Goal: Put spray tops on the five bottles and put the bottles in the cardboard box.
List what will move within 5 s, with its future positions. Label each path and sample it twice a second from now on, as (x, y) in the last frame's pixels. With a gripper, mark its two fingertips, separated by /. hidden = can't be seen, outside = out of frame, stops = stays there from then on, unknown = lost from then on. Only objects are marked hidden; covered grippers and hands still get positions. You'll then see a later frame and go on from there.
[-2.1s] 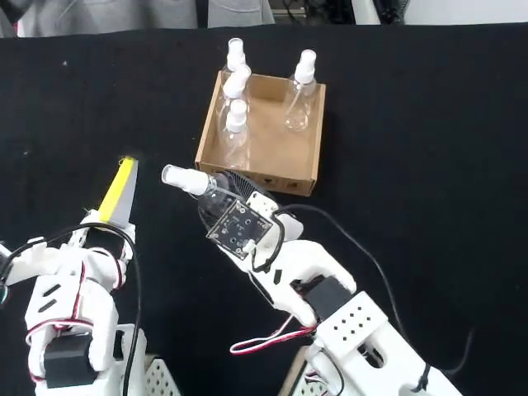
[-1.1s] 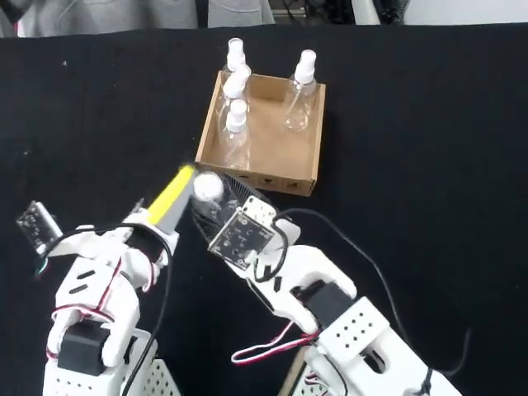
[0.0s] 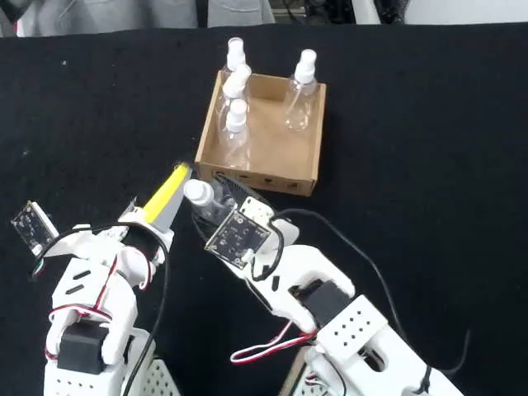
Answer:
clear bottle with white spray top: (211, 201) (209, 201) (210, 200) (213, 198) (233, 184) (263, 160) (290, 142) (290, 139) (291, 136) (299, 131) (297, 126)
left gripper: (186, 164)/(173, 176) (179, 165)/(166, 177) (181, 168)/(169, 179) (191, 172)/(178, 183) (191, 173)/(178, 183) (184, 170)/(172, 182) (181, 167)/(168, 181) (175, 172)/(157, 185) (170, 177)/(145, 189) (157, 185)/(137, 192) (150, 191)/(137, 194)
right gripper: (191, 208)/(216, 173) (191, 208)/(216, 173) (192, 207)/(216, 173) (193, 204)/(218, 172) (211, 189)/(239, 159) (239, 165)/(274, 137) (264, 144)/(304, 120) (265, 139)/(306, 119) (267, 135)/(307, 118) (275, 127)/(315, 114) (275, 125)/(313, 114)

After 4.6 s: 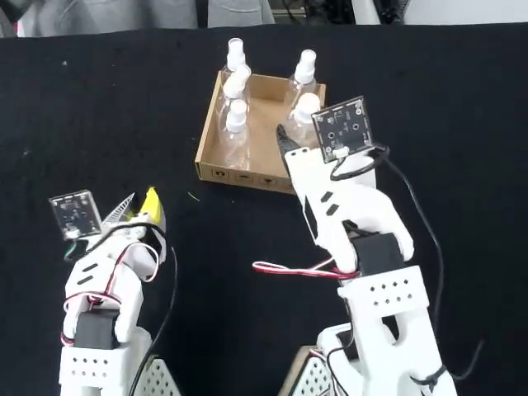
clear bottle with white spray top: (303, 129) (296, 125) (298, 121) (295, 127) (293, 128) (291, 126) (291, 126) (291, 126) (292, 127) stops
left gripper: (153, 187)/(136, 192) (149, 192)/(137, 194) (149, 192)/(137, 194) (149, 192)/(137, 194) (149, 192)/(137, 194) (149, 192)/(137, 194) (139, 187)/(126, 189) (134, 185)/(122, 187) stops
right gripper: (279, 125)/(318, 113) (274, 125)/(312, 114) (280, 120)/(314, 111) (277, 129)/(311, 119) (274, 131)/(308, 121) (272, 128)/(306, 120) (272, 128)/(306, 120) (272, 128)/(306, 120) (273, 127)/(307, 119) stops

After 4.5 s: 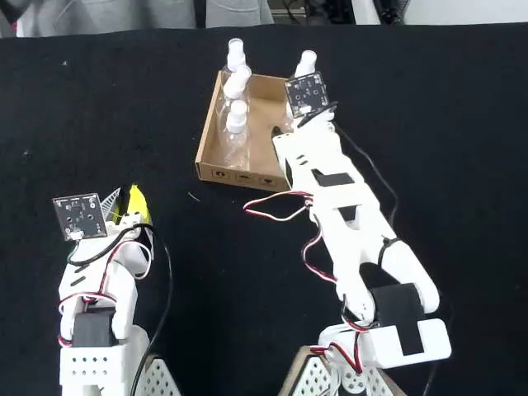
right gripper: (276, 126)/(309, 119) (278, 125)/(310, 119) (280, 124)/(312, 118) (283, 123)/(314, 118) (286, 129)/(316, 122) (288, 135)/(318, 127) (294, 133)/(317, 127) (300, 131)/(314, 127) (307, 132)/(320, 128) (313, 137)/(328, 133) (317, 142)/(332, 137)

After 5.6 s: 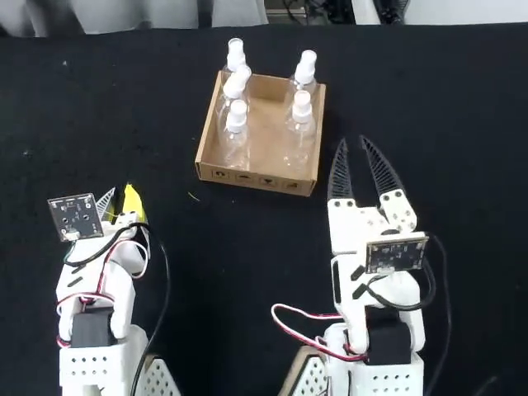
left gripper: (128, 184)/(116, 187) (130, 187)/(117, 190) (130, 187)/(117, 190) (130, 187)/(117, 190) (130, 185)/(118, 188) (136, 185)/(123, 187) (150, 220)/(139, 221) (155, 244)/(145, 245) (149, 252)/(138, 252) (147, 257)/(137, 257) (145, 261)/(135, 261)
right gripper: (344, 137)/(361, 135) (349, 134)/(366, 131) (331, 154)/(344, 152) (323, 183)/(335, 181) (317, 224)/(330, 222) (321, 256)/(333, 252) (326, 263)/(338, 260) (330, 268)/(341, 265) stops

